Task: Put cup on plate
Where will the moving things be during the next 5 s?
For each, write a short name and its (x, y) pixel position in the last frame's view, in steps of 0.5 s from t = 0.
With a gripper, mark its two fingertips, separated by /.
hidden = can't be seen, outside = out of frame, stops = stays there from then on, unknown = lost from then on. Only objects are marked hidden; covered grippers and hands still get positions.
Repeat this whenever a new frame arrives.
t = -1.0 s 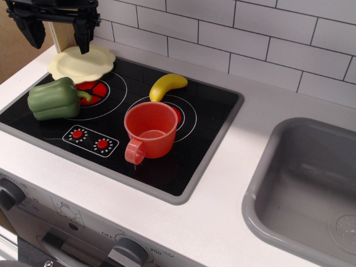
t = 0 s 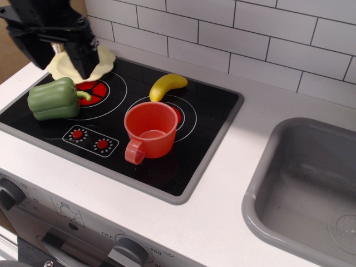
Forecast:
red plastic cup: (150, 131) (150, 131) (150, 131) (150, 131) (150, 131) (153, 128) (145, 101) (131, 71) (111, 47) (103, 47) (100, 57)
black robot gripper: (43, 69)/(86, 78) (47, 116)/(89, 133) (82, 159)/(123, 178) (97, 162)/(144, 182) (109, 161)/(151, 181) (121, 162)/(140, 171) (117, 137)/(132, 141) (118, 104)/(135, 106) (107, 78)/(125, 77) (103, 77)/(120, 75) (102, 85)/(118, 82)

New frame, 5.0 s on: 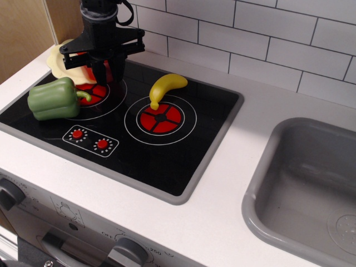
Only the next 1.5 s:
red plastic cup: (100, 57) (92, 50) (89, 51) (85, 55)
black robot gripper: (102, 85)/(118, 82) (101, 76)/(116, 72) (98, 76)/(113, 71) (93, 77)/(114, 70)

